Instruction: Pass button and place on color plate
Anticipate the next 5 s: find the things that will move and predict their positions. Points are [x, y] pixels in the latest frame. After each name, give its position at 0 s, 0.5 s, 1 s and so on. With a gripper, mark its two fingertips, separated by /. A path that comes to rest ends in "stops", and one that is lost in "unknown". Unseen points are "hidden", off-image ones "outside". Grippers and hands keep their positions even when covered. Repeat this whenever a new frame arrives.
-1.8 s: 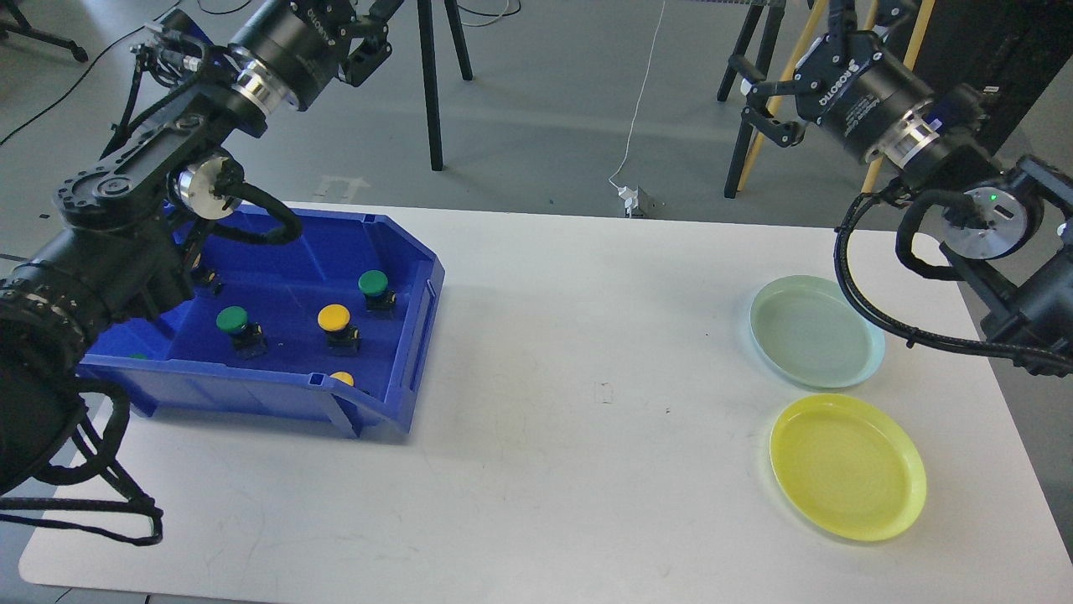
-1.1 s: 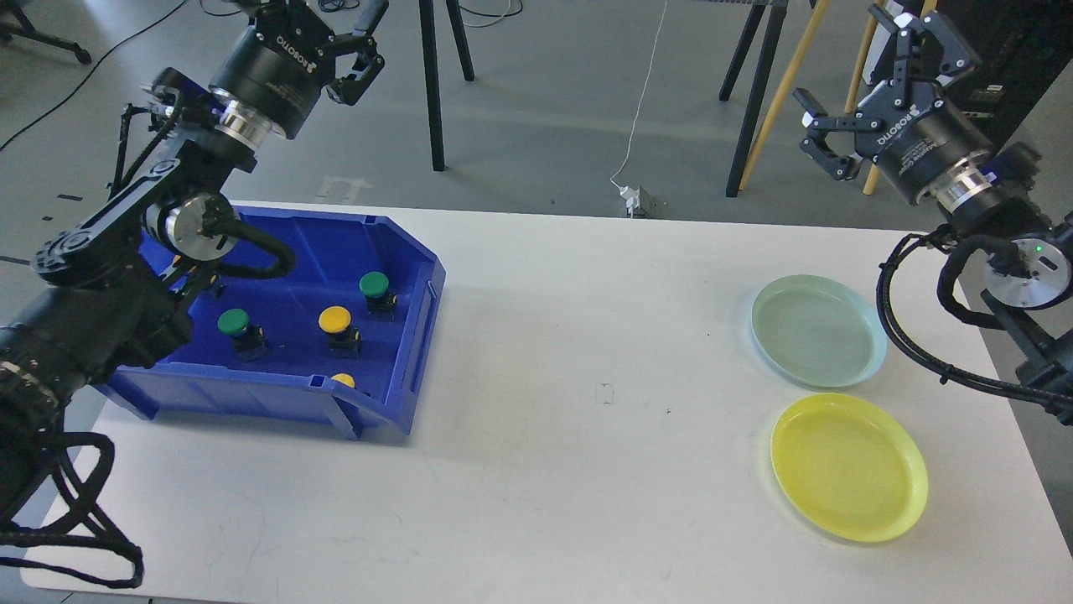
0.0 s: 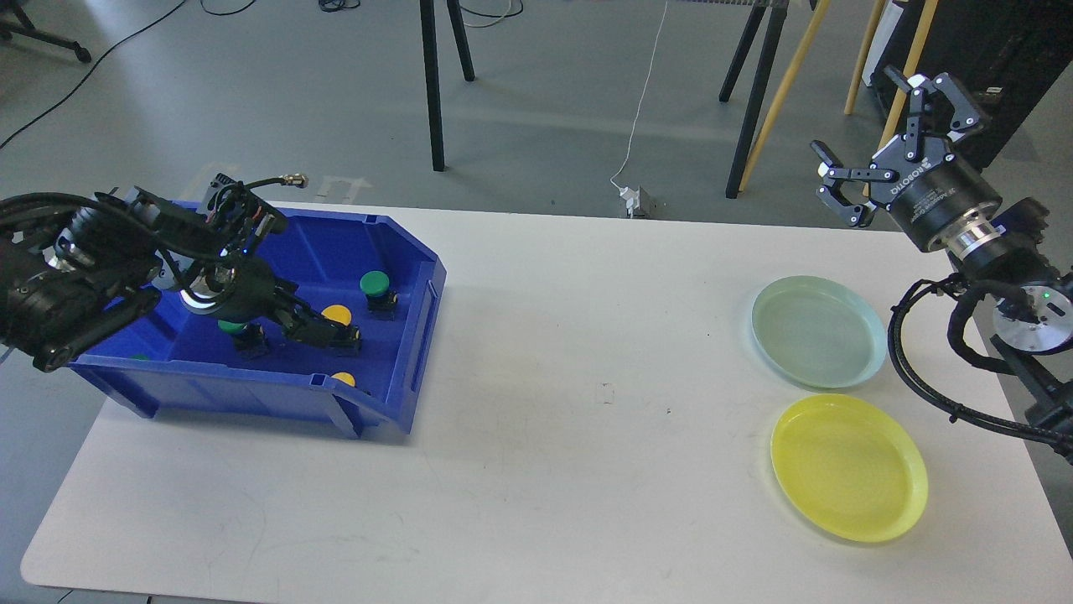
yellow push button: [339, 329] [341, 329] [344, 328] [348, 326] [353, 324] [437, 182] [568, 141] [642, 180] [638, 177] [635, 174] [709, 182]
robot's left gripper: [331, 329]/[285, 293] [355, 338]/[309, 308] [348, 341]/[323, 325] [362, 339]/[334, 323] [349, 318]/[348, 318] [360, 166]/[359, 167] [614, 170]/[614, 173] [617, 174]/[616, 176] [614, 172]/[614, 175] [611, 166]/[611, 170] [593, 126]/[597, 194]
robot's right gripper: [887, 67]/[818, 136] [886, 81]/[818, 148] [895, 94]/[826, 159] [896, 101]/[827, 166] [901, 105]/[832, 169] [882, 115]/[820, 181] [840, 93]/[785, 169] [732, 123]/[682, 198] [656, 139]/[624, 205] [642, 164]/[640, 169] [670, 158]/[670, 158]

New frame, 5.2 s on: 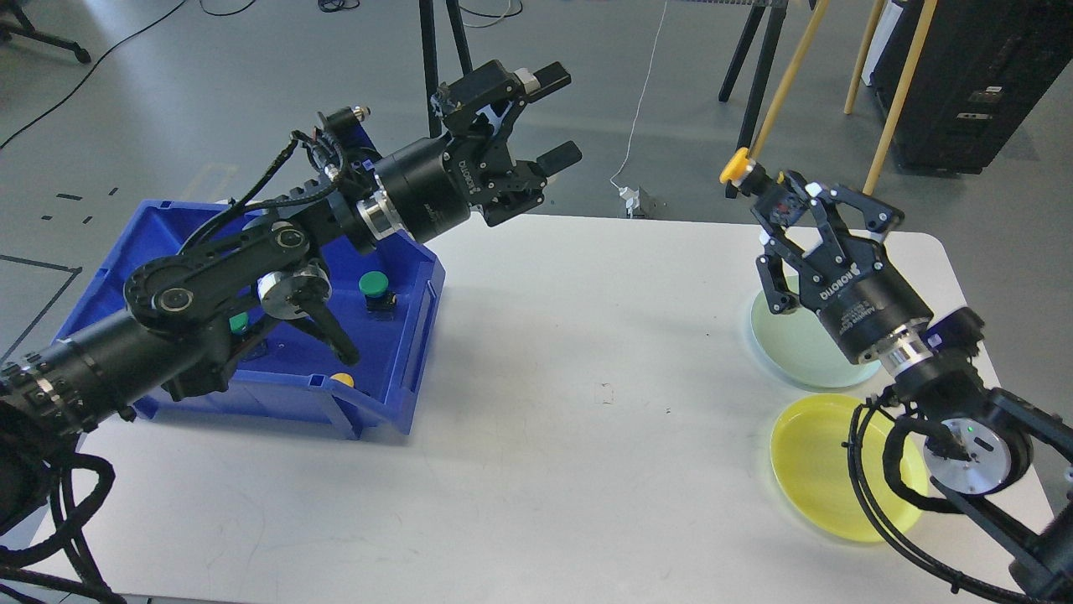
yellow push button: [765, 190] [860, 429] [859, 452] stops
green push button: [241, 332] [241, 332] [241, 332] [241, 332] [242, 332] [244, 327] [251, 302] [269, 274] [504, 185] [643, 165] [646, 173]
robot's left gripper: [565, 90]/[574, 161] [494, 74]/[502, 143] [340, 192]/[293, 187] [277, 309]/[224, 284] [256, 328]/[200, 306] [256, 331]/[208, 313] [233, 330]/[229, 329] [241, 266]/[240, 266] [462, 91]/[462, 92] [619, 180]/[618, 182] [617, 182]/[616, 183]
robot's right gripper: [769, 185]/[769, 185] [873, 422]/[854, 431] [878, 403]/[804, 430] [1042, 68]/[922, 114] [1012, 100]/[899, 144] [1010, 116]/[898, 159] [1012, 123]/[901, 165] [1013, 131]/[903, 173] [927, 134]/[845, 204] [732, 129]/[682, 208] [681, 136]/[648, 192]

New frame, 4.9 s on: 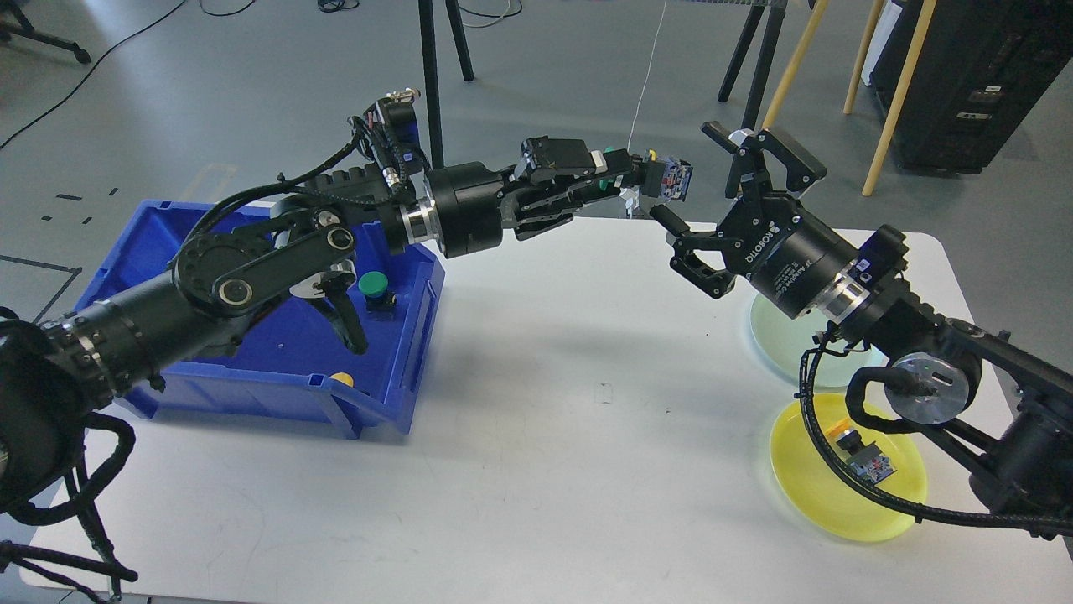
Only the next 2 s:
green push button: [647, 174] [643, 168] [657, 165] [816, 262] [833, 334]
robot's left gripper: [617, 182]/[616, 184] [617, 179]/[616, 181] [615, 149]/[594, 201] [572, 75]/[566, 140] [564, 71]/[559, 137]
robot's right gripper: [698, 128]/[654, 198] [649, 151]/[646, 157] [649, 153]/[649, 154] [831, 210]/[831, 210] [875, 313]/[812, 345]

